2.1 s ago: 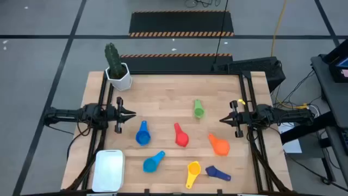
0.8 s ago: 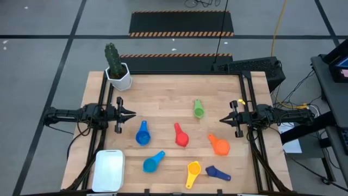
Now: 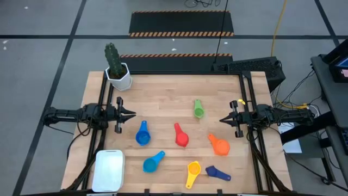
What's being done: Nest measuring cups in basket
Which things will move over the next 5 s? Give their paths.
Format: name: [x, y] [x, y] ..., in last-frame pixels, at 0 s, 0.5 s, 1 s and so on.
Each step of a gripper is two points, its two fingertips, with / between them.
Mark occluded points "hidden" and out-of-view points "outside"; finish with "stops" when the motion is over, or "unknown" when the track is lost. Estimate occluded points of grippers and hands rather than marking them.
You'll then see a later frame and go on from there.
robot's left gripper: [136, 114]/[136, 115] [136, 114]/[136, 115] [136, 114]/[136, 115] [136, 114]/[136, 115] [136, 114]/[136, 115] [136, 114]/[136, 115] [136, 114]/[136, 115] [135, 111]/[135, 113] [139, 109]/[139, 111] [151, 111]/[151, 113] [154, 114]/[154, 116]
robot's right gripper: [220, 121]/[220, 121] [220, 121]/[220, 121] [220, 121]/[220, 121] [223, 116]/[223, 116] [219, 111]/[219, 111] [206, 116]/[206, 116] [204, 118]/[205, 118] [205, 128]/[206, 127] [206, 133]/[206, 131] [208, 138]/[206, 133] [210, 139]/[208, 134]

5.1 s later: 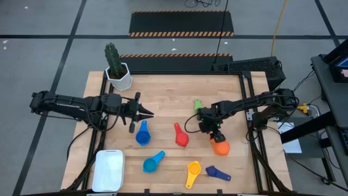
orange measuring cup: [220, 145] [220, 145] [220, 145] [220, 146] [220, 147] [220, 147] [215, 144] [203, 131] [189, 126] [183, 122] [183, 115]
robot's left gripper: [154, 114]/[154, 116] [158, 114]/[157, 116] [159, 115]/[158, 117] [159, 115]/[158, 117] [159, 115]/[158, 117] [159, 115]/[158, 117] [159, 114]/[159, 116] [159, 112]/[159, 114] [160, 112]/[159, 114] [161, 114]/[161, 116] [166, 99]/[166, 107]
robot's right gripper: [210, 139]/[207, 134] [209, 138]/[207, 133] [213, 138]/[211, 134] [210, 137]/[209, 134] [210, 137]/[208, 135] [210, 136]/[210, 136] [208, 133]/[208, 133] [203, 119]/[203, 119] [197, 113]/[197, 113] [195, 112]/[195, 112] [193, 108]/[193, 108]

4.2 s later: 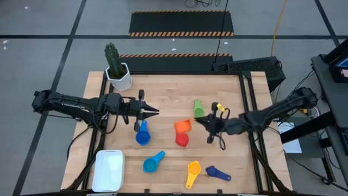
orange measuring cup: [184, 126] [183, 119] [182, 112] [182, 109] [181, 109] [181, 110] [179, 108] [172, 101] [164, 108] [155, 123] [146, 138]
robot's left gripper: [160, 111]/[159, 113] [163, 109]/[163, 112] [170, 97]/[170, 107] [176, 101]/[174, 111] [176, 105]/[173, 115] [176, 107]/[173, 116] [176, 113]/[175, 116] [168, 106]/[168, 106] [161, 117]/[161, 117] [159, 127]/[159, 128] [148, 144]/[148, 144]
robot's right gripper: [194, 118]/[194, 118] [194, 110]/[194, 110] [193, 107]/[193, 107] [192, 108]/[192, 108] [192, 108]/[192, 108] [192, 108]/[192, 108] [192, 108]/[192, 108] [192, 107]/[193, 104] stops

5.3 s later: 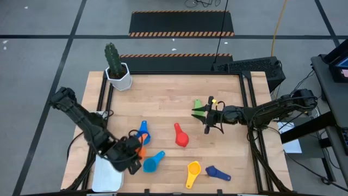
orange measuring cup: [140, 148] [121, 166] [111, 170] [108, 169] [108, 171] stops
robot's left gripper: [141, 159]/[141, 159] [124, 183]/[124, 183] [114, 182]/[114, 182] [115, 178]/[116, 178] [114, 176]/[117, 179] [112, 173]/[116, 176] [124, 158]/[127, 162] [139, 136]/[141, 140] [144, 120]/[147, 123] [142, 122]/[145, 125] [139, 123]/[143, 126]
robot's right gripper: [191, 114]/[191, 110] [191, 117]/[191, 112] [190, 117]/[191, 113] [191, 117]/[191, 113] [191, 117]/[191, 113] [191, 118]/[191, 113] [191, 120]/[191, 115] [192, 121]/[192, 117] [193, 122]/[193, 117] [193, 116]/[193, 112] [193, 114]/[192, 110]

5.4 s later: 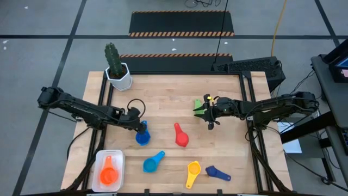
robot's left gripper: [139, 125]/[147, 129] [146, 129]/[150, 132] [147, 133]/[148, 134] [150, 132]/[150, 134] [141, 136]/[142, 138] [137, 137]/[138, 139] [137, 136]/[138, 138] stops
robot's right gripper: [193, 115]/[193, 111] [193, 116]/[193, 112] [193, 117]/[192, 113] [179, 132]/[178, 127] [160, 139]/[159, 135] [156, 140]/[154, 134] [155, 136]/[152, 130] [154, 136]/[151, 132] [151, 136]/[149, 133] stops

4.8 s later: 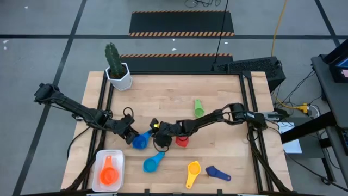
bright blue measuring cup: [141, 140] [141, 141] [140, 142] [145, 144] [144, 144] [145, 143] [149, 141] [155, 138] [159, 135] [160, 140] [149, 144]
robot's left gripper: [139, 134]/[140, 136] [139, 133]/[140, 135] [138, 134]/[140, 136] [141, 137]/[142, 139] [142, 136]/[143, 138] [144, 132]/[144, 134] [143, 129]/[144, 132] [144, 125]/[144, 128] [150, 120]/[151, 129] [148, 119]/[149, 128] [137, 120]/[137, 123]
robot's right gripper: [151, 136]/[148, 133] [148, 136]/[145, 133] [146, 136]/[144, 133] [147, 138]/[144, 135] [145, 140]/[145, 140] [147, 137]/[147, 136] [149, 136]/[149, 136] [160, 131]/[160, 131] [162, 126]/[162, 126] [163, 131]/[163, 131] [152, 137]/[152, 137]

